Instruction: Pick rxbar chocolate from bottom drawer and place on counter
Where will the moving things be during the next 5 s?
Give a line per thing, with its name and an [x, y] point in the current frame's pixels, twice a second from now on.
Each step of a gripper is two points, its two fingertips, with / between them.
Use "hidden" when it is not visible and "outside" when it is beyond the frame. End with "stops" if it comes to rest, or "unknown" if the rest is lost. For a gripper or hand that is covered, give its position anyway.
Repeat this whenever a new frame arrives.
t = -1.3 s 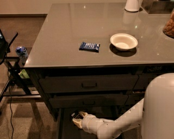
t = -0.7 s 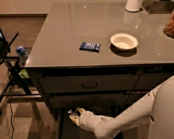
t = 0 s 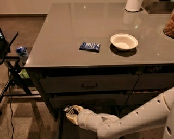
black chocolate RXBAR: [71, 112] [70, 110] [68, 108] [66, 104] [64, 98] [63, 96] [63, 90] [60, 85] [60, 81] [59, 77] [60, 71]
robot gripper: [73, 106]/[66, 115] [71, 104]/[64, 113] [69, 102]/[62, 111] [66, 98]/[60, 108] [65, 91]/[58, 102] [64, 89]/[58, 100] [63, 83]/[56, 94] [61, 77]/[54, 89] [60, 73]/[53, 85] [60, 69]/[53, 81] [61, 64]/[54, 76]

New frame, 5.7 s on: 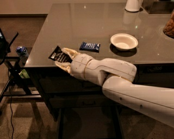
black chocolate RXBAR: [62, 58] [62, 56] [63, 50] [62, 49] [64, 44] [64, 44] [61, 42] [58, 39] [61, 40] [58, 44] [58, 50]
robot gripper: [62, 49]/[55, 62] [61, 48]/[55, 60] [61, 41]/[55, 53] [60, 40]/[54, 53] [61, 35]/[57, 47] [61, 35]/[57, 47] [57, 33]/[54, 45] [54, 31]/[52, 44] [54, 33]/[55, 46] [51, 37]/[52, 49] [52, 43]/[52, 55]

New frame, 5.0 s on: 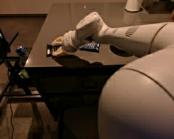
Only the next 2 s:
robot gripper: [52, 43]/[52, 55] [52, 43]/[53, 54] [52, 43]/[53, 54] [53, 38]/[53, 55] [55, 33]/[54, 56]

